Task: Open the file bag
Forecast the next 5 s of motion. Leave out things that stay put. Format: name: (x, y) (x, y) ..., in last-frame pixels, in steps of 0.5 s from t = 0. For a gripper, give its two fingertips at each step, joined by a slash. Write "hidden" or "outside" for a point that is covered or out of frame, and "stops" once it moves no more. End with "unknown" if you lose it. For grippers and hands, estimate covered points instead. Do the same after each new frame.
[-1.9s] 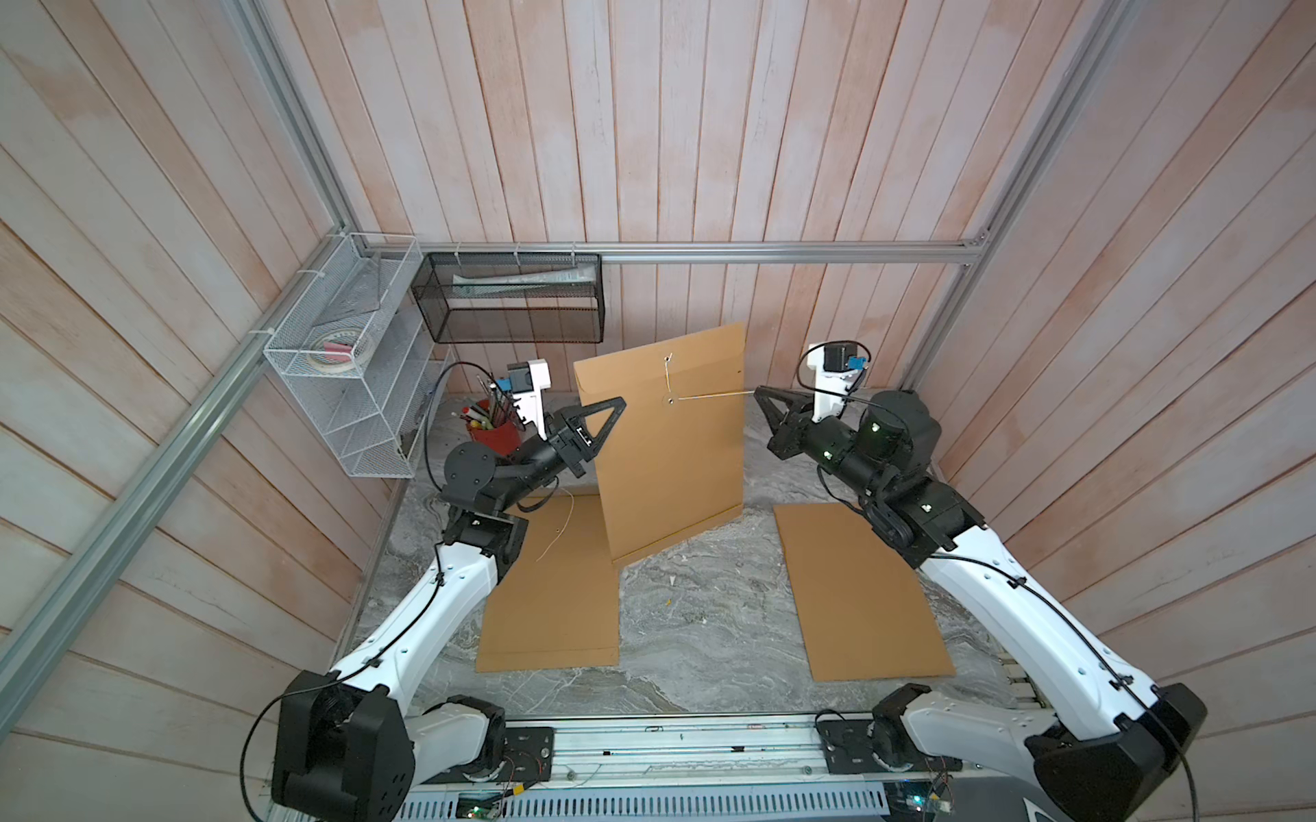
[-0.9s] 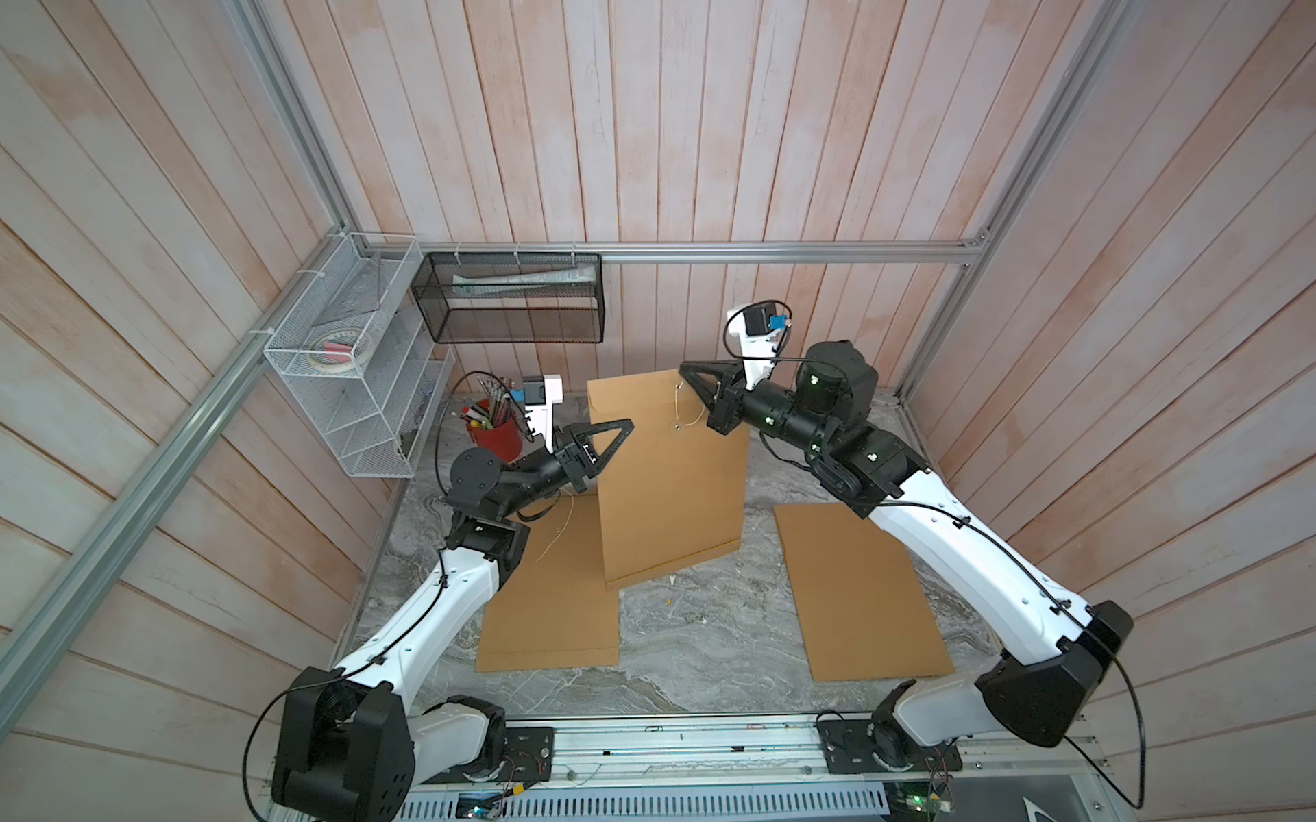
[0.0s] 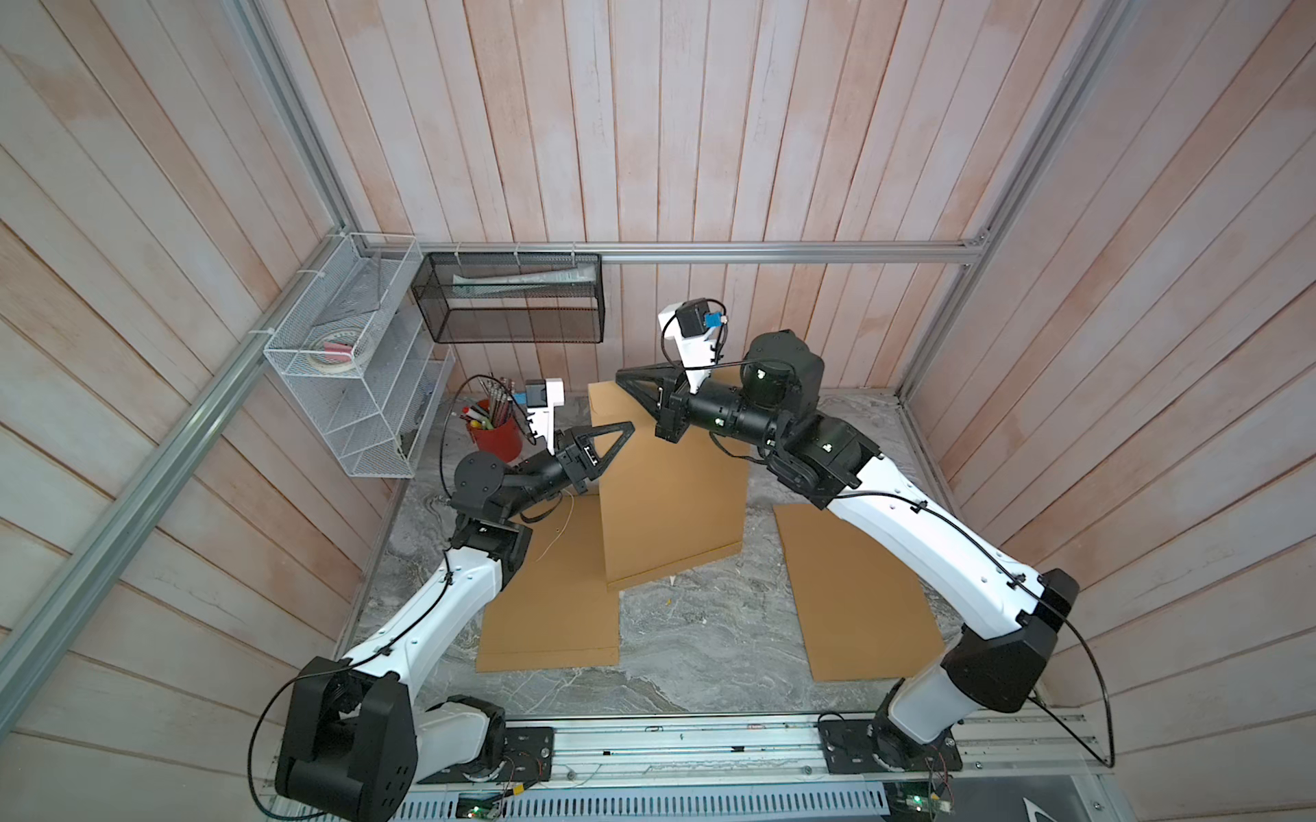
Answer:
robot's right gripper: (617, 377)/(617, 377) (611, 383)/(612, 382) (650, 398)/(659, 391) (655, 420)/(671, 404) (655, 426)/(669, 411) (658, 425)/(666, 414) (659, 421)/(659, 421) (657, 419)/(657, 418) (648, 427)/(649, 426) (652, 434)/(652, 433) (655, 439)/(655, 439)

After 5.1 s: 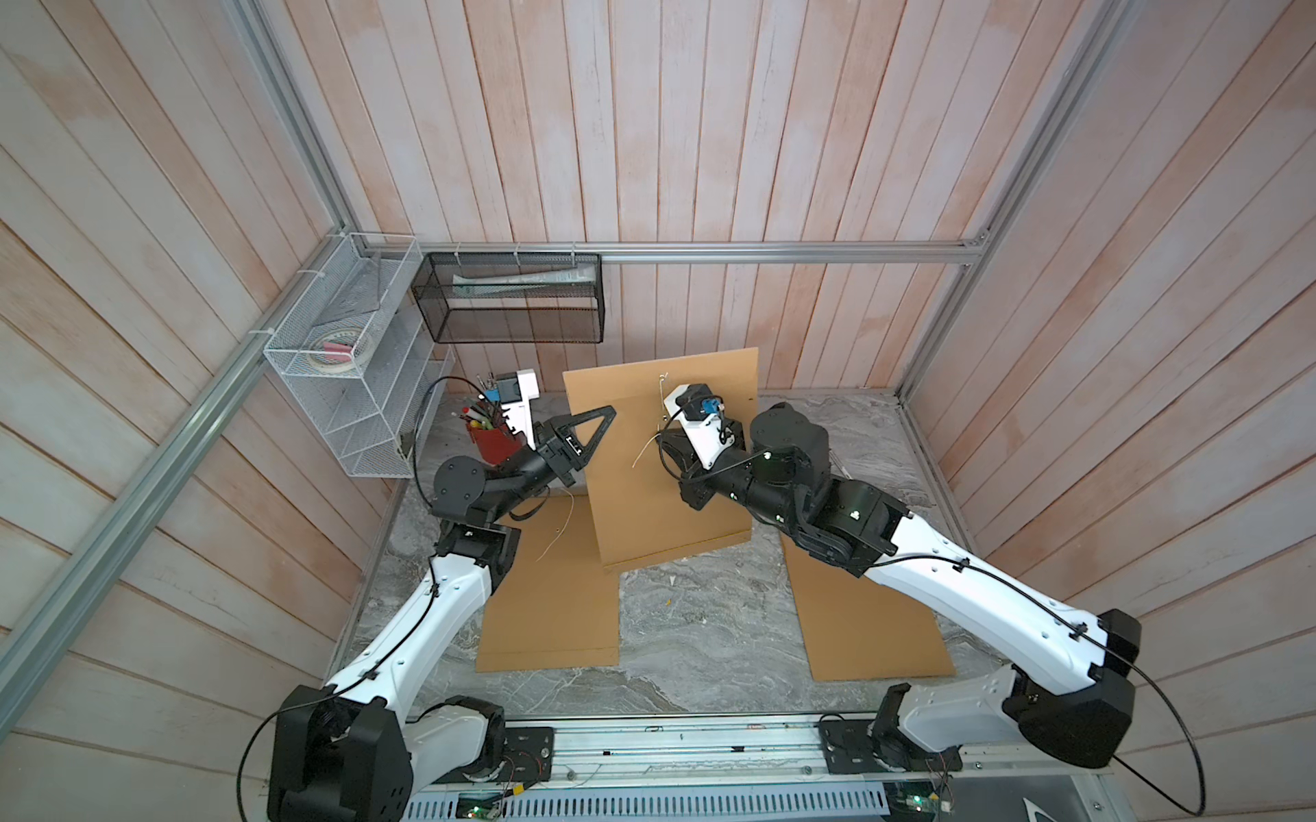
brown paper file bag: (668, 456) (664, 454) (655, 445) (652, 441) (649, 435) (641, 427) stops

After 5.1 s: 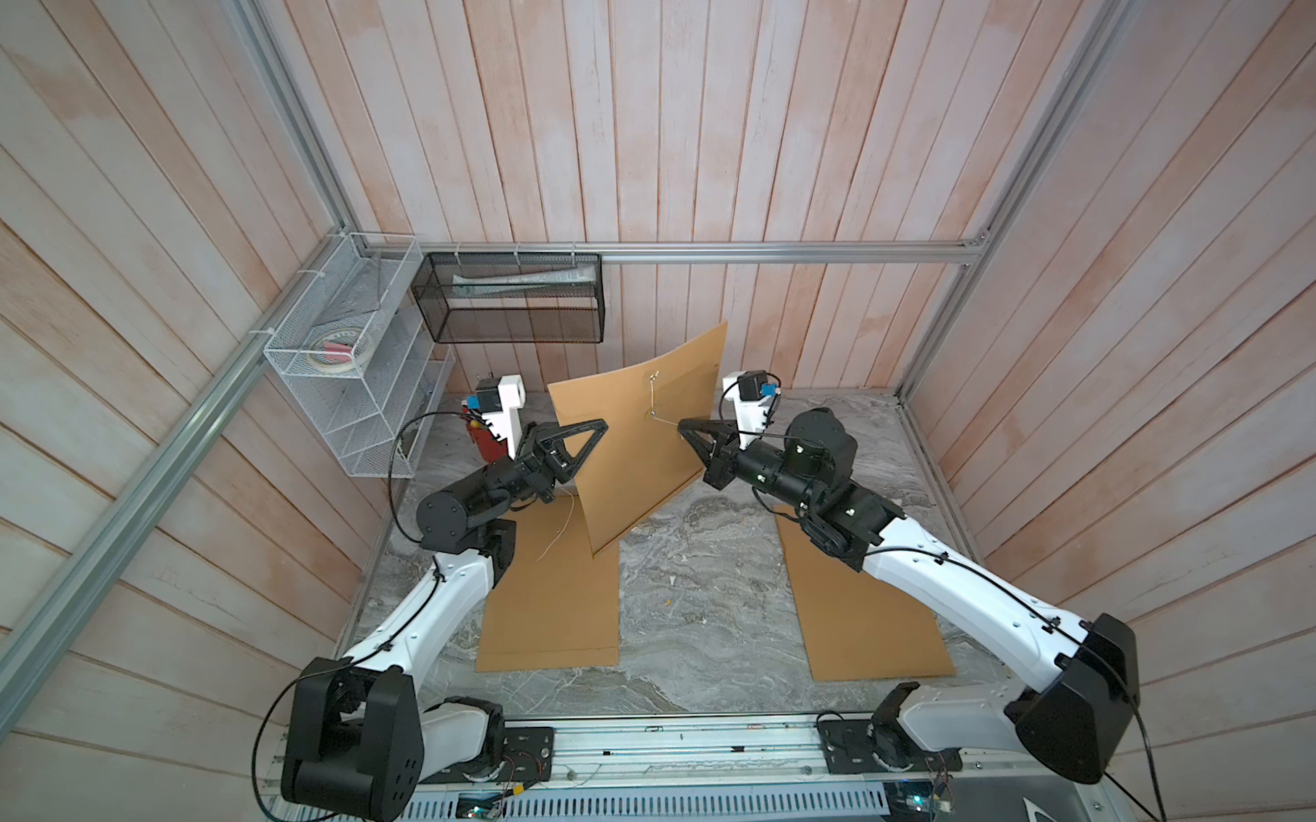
brown paper file bag: (639, 425) (644, 432) (653, 434) (644, 437) (630, 433) (628, 432) (637, 438) (649, 449) (662, 460) (668, 467) (668, 471)
robot's right gripper: (681, 425)/(681, 424) (690, 425)/(690, 425) (671, 453)/(681, 442) (672, 458)/(687, 440) (652, 458)/(666, 438) (650, 452)/(660, 437) (651, 450)/(651, 450) (645, 446)/(646, 445) (618, 433)/(619, 432) (621, 422)/(622, 422) (658, 406)/(658, 405)

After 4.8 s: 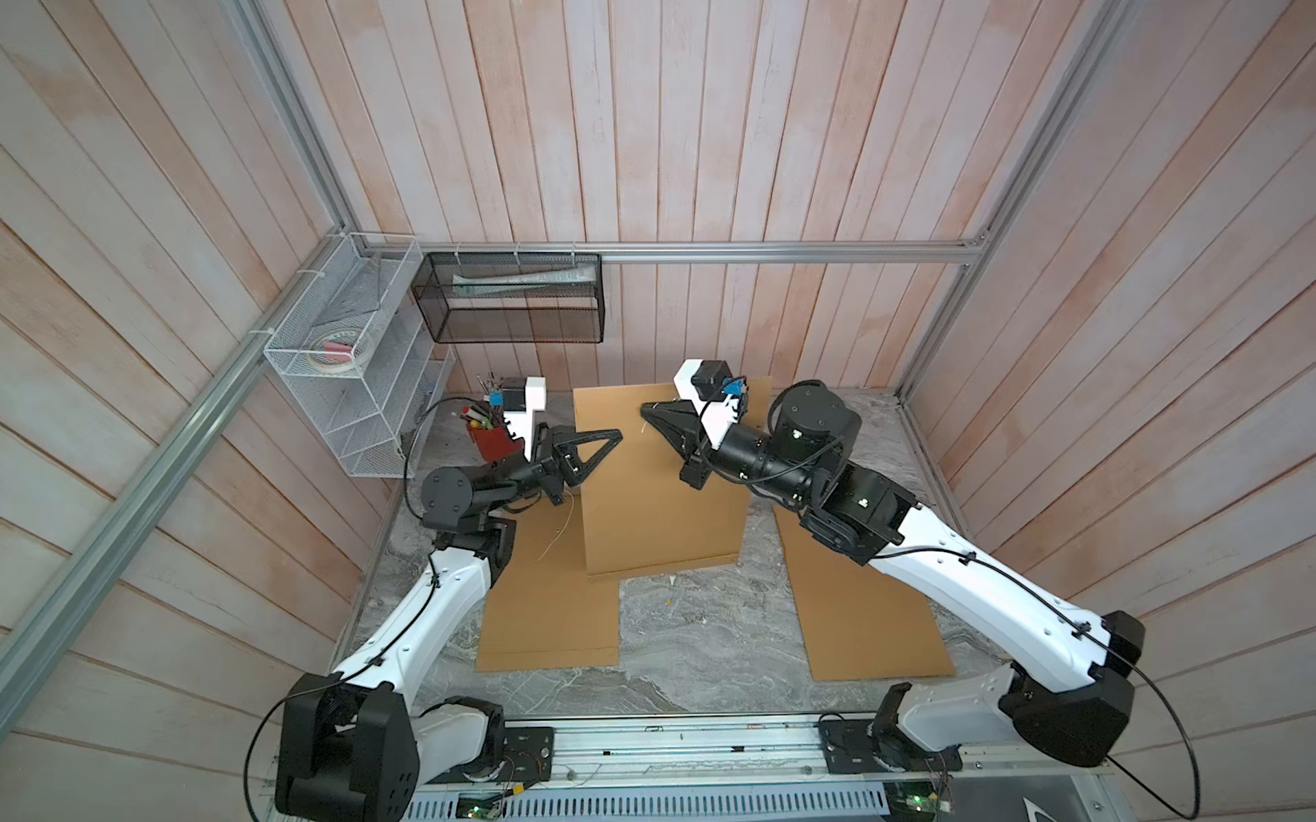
brown paper file bag: (670, 471) (664, 473) (662, 466) (663, 463) (666, 457) (667, 458) (659, 441) (660, 446) (663, 449) (661, 438) (656, 432)
robot's left gripper: (620, 434)/(620, 434) (618, 435)/(618, 435) (617, 433)/(617, 433) (616, 431)/(616, 431) (614, 422)/(614, 423) (612, 413)/(612, 414) (606, 409)/(606, 410) (605, 416)/(605, 417) (607, 421)/(607, 422) (606, 419)/(606, 419) (598, 404)/(598, 404)
robot's right gripper: (643, 410)/(643, 410) (672, 410)/(672, 410) (694, 417)/(695, 416) (683, 417)/(683, 417) (647, 429)/(647, 428) (632, 440)/(632, 440) (630, 451)/(630, 451) (618, 451)/(618, 450) (603, 455)/(603, 455) (604, 463)/(604, 462) (632, 485)/(632, 485)

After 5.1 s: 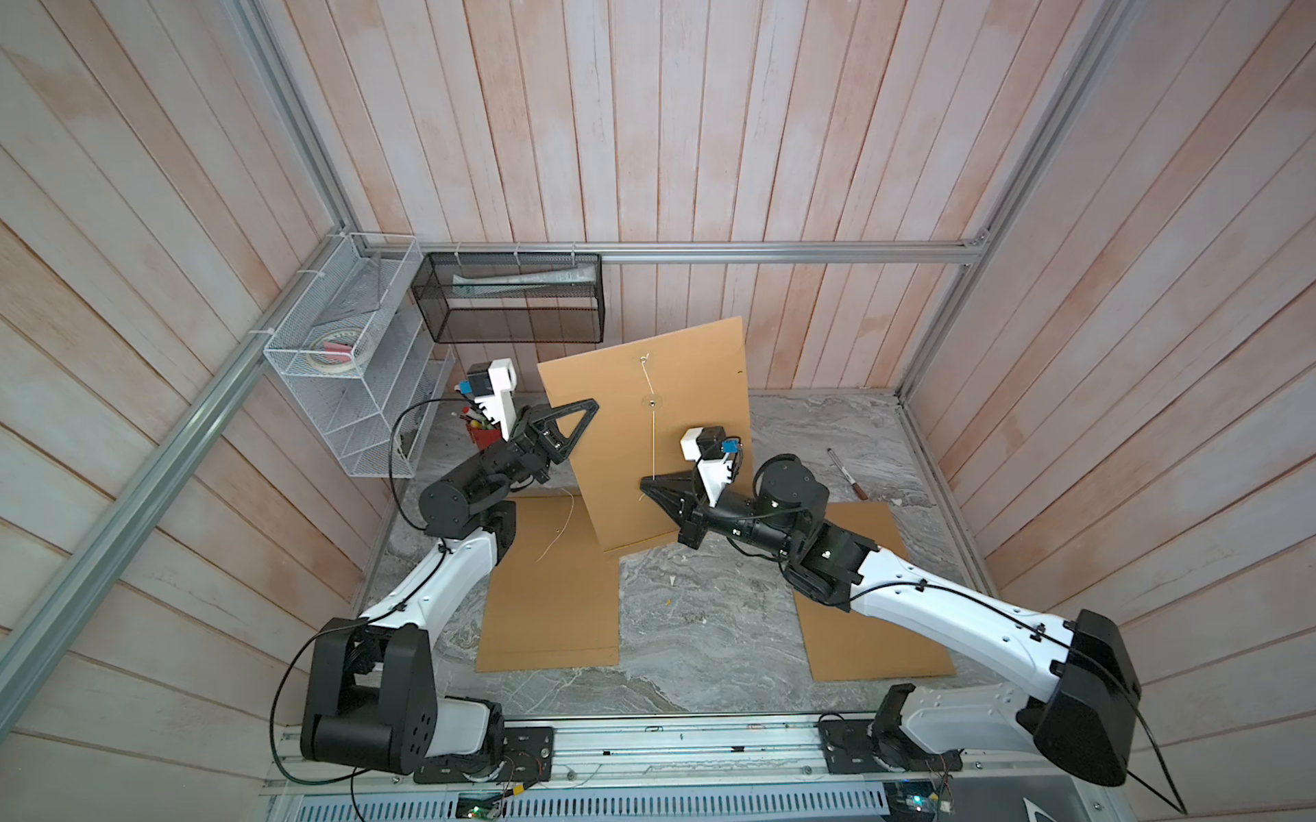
brown paper file bag: (654, 432) (652, 443) (656, 465) (656, 473) (656, 450) (656, 448) (666, 463) (673, 478) (677, 490) stops
robot's left gripper: (595, 402)/(595, 403) (595, 411)/(595, 412) (601, 428)/(601, 428) (604, 435)/(604, 436) (604, 411)/(604, 412) (604, 406)/(604, 406) (613, 419)/(613, 419) (621, 439)/(621, 439) (631, 459)/(631, 460) (631, 458)/(630, 464) (633, 424)/(631, 441)
robot's right gripper: (643, 483)/(643, 482) (709, 438)/(709, 438) (741, 406)/(741, 406) (743, 403)/(750, 398) (757, 441)/(783, 426) (775, 439)/(802, 424) (752, 421)/(773, 401) (739, 417)/(756, 395) (742, 418)/(754, 391) (746, 412)/(746, 411) (741, 419)/(741, 418)

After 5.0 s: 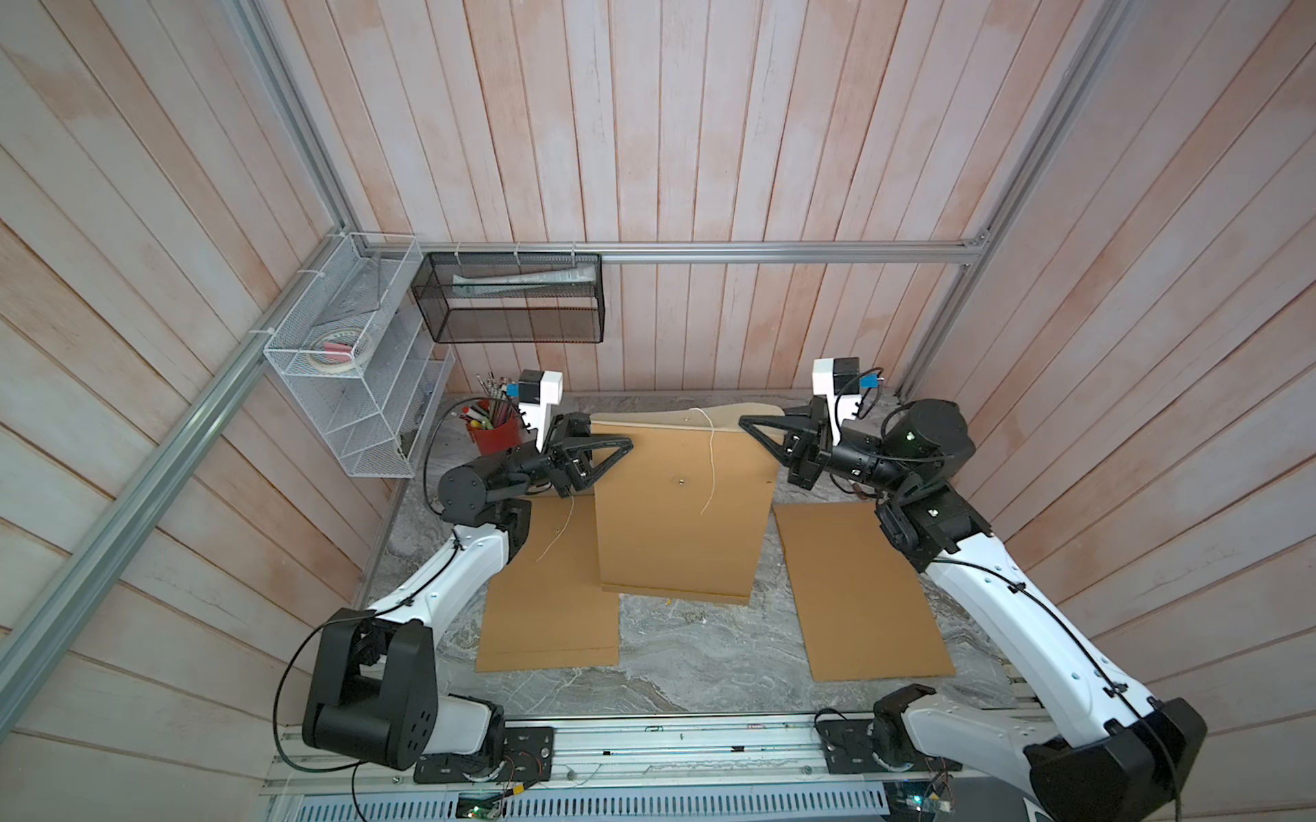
brown paper file bag: (685, 497) (681, 489) (679, 483) (689, 503) (720, 522) (709, 557) (703, 563) (698, 566) (696, 568) stops
robot's left gripper: (632, 426)/(631, 443) (632, 428)/(632, 429) (622, 416)/(622, 416) (602, 409)/(601, 418) (563, 410)/(566, 418) (563, 423)/(568, 431) (564, 428)/(569, 436) (564, 428)/(569, 436) (564, 429)/(569, 437) (565, 430)/(569, 438) (599, 435)/(607, 440)
robot's right gripper: (742, 418)/(742, 418) (738, 423)/(738, 422) (734, 459)/(741, 437) (734, 456)/(734, 456) (751, 464)/(751, 464) (744, 496)/(744, 496) (733, 501)/(734, 501) (727, 502)/(727, 502) (721, 504)/(725, 505) (719, 497)/(734, 501) (762, 477)/(787, 484)

